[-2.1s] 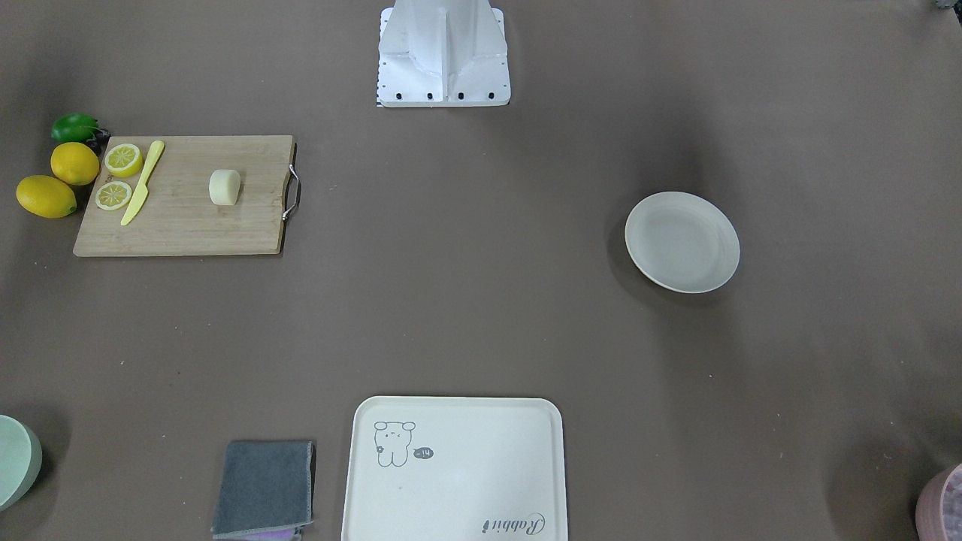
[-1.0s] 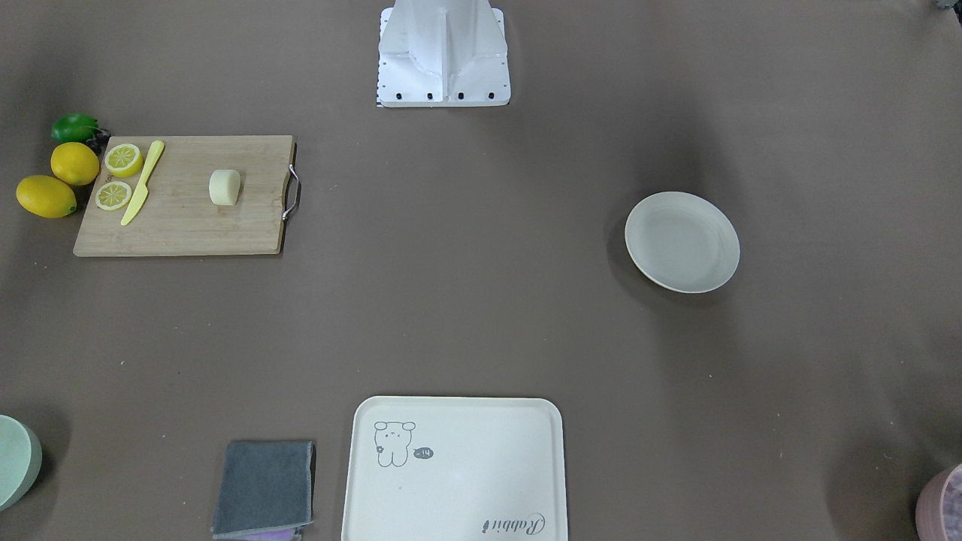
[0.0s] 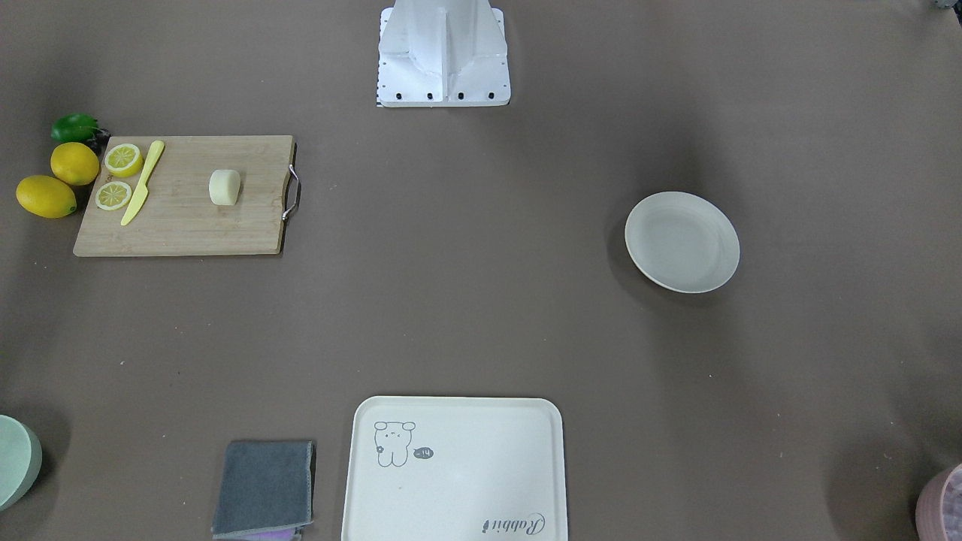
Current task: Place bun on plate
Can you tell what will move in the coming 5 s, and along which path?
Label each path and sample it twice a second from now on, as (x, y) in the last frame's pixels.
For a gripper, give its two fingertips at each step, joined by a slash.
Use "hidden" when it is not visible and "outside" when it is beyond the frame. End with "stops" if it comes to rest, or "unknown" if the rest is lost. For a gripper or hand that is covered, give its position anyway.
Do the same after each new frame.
round white plate: (682, 242) (682, 242) (682, 242) (682, 242) (682, 242) (681, 242) (669, 242) (646, 241) (567, 235) (488, 229) (469, 228)
robot's left gripper: outside outside/(932, 230) (866, 251)/(816, 239) (779, 261)/(737, 249) (743, 262)/(708, 253) (735, 256)/(723, 252) (730, 247)/(727, 246) (700, 252)/(699, 251) (621, 251)/(619, 251) (548, 237)/(546, 237) (511, 230)/(509, 229)
robot's right gripper: outside outside (15, 198)/outside (42, 203)/outside stops

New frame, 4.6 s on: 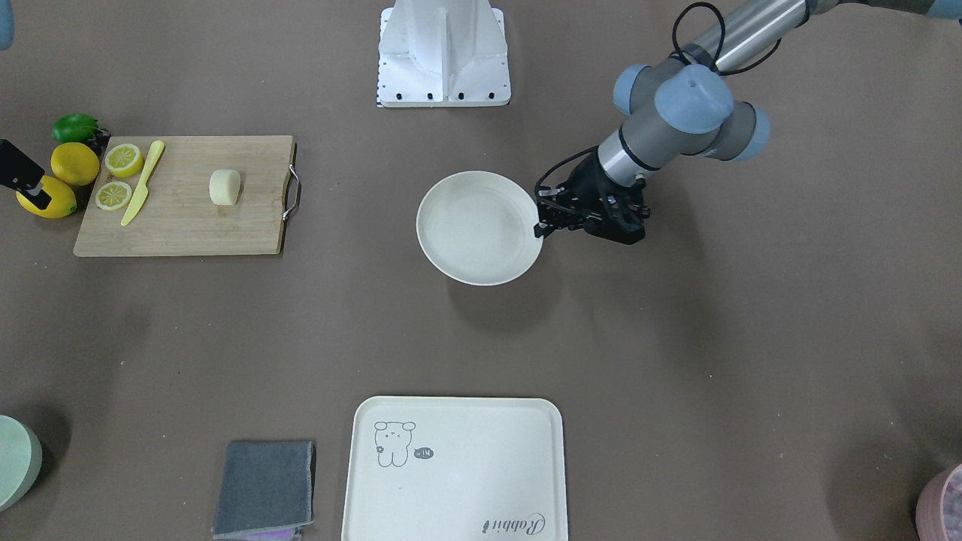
round white plate: (479, 228) (468, 228) (457, 228) (448, 228) stops
pale steamed bun: (225, 186) (225, 186) (225, 186) (225, 186) (225, 186) (225, 186) (225, 186) (225, 186) (227, 187) (232, 189) (274, 196)
robot's left gripper: (540, 235)/(538, 235) (510, 231)/(509, 230) (504, 231)/(497, 229) (558, 248)/(514, 237) (697, 268)/(643, 255) (927, 262)/(859, 247) outside outside stops
robot's right gripper: (43, 203)/outside (43, 203)/outside (43, 203)/outside (64, 208)/(7, 209) (136, 203)/(82, 201) (183, 183)/(131, 178) (218, 166)/(165, 160) (252, 172)/(201, 171) (256, 182)/(208, 184) (247, 186)/(225, 187) (242, 186)/(234, 187)

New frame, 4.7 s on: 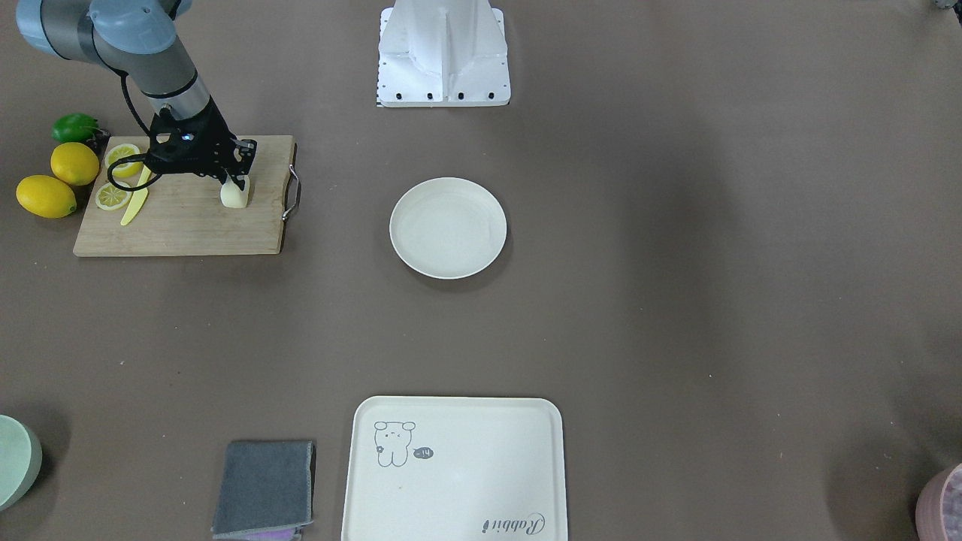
pale steamed bun: (234, 189) (298, 200) (361, 211) (416, 218) (446, 215) (469, 214) stops
robot's right gripper: (243, 188)/(229, 188) (253, 187)/(244, 187) (332, 201)/(321, 201) (434, 221)/(420, 220) (473, 209)/(430, 207) (469, 214)/(416, 212) (410, 248)/(353, 247) (271, 282)/(207, 285) (81, 296)/(2, 305) outside outside

